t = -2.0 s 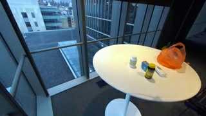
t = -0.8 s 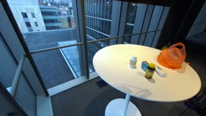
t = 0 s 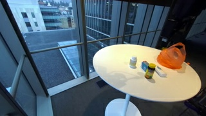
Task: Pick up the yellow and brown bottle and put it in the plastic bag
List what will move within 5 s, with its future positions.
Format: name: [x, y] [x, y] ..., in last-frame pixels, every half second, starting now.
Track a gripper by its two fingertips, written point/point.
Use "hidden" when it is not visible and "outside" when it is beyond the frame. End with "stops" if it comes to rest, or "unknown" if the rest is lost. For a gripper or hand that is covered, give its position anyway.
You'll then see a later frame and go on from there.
brown bottle with yellow cap and label: [150, 71] [150, 71] [150, 71] [150, 71] [150, 71] [150, 71] [150, 71] [151, 71] [150, 69] [151, 54] [159, 47]
gripper: [175, 41]/[164, 46] [173, 41]/[161, 45] [169, 43]/[157, 45] [164, 48]/[153, 49] [164, 57]/[152, 58] [163, 61]/[151, 63] [160, 63]/[149, 66] [157, 64]/[149, 66] [155, 62]/[149, 64] [157, 48]/[151, 49] [164, 36]/[158, 36]

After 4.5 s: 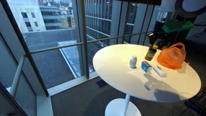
brown bottle with yellow cap and label: [151, 53] [160, 46] [168, 39] [176, 34] [183, 38] [186, 47] [185, 51] [184, 52] [182, 54] [179, 57] [177, 60]
gripper: [157, 47]/[151, 48] [165, 35]/[159, 35] [174, 30]/[168, 30] [184, 30]/[177, 30] [191, 34]/[184, 34] [193, 43]/[185, 43] [192, 48]/[184, 47] [191, 48]/[183, 48] [185, 49]/[178, 49] [184, 53]/[177, 53] [184, 57]/[177, 57]

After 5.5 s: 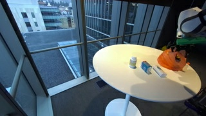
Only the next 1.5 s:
gripper: [185, 57]/[176, 57] [188, 54]/[174, 54] [190, 50]/[175, 51] [190, 49]/[177, 51]

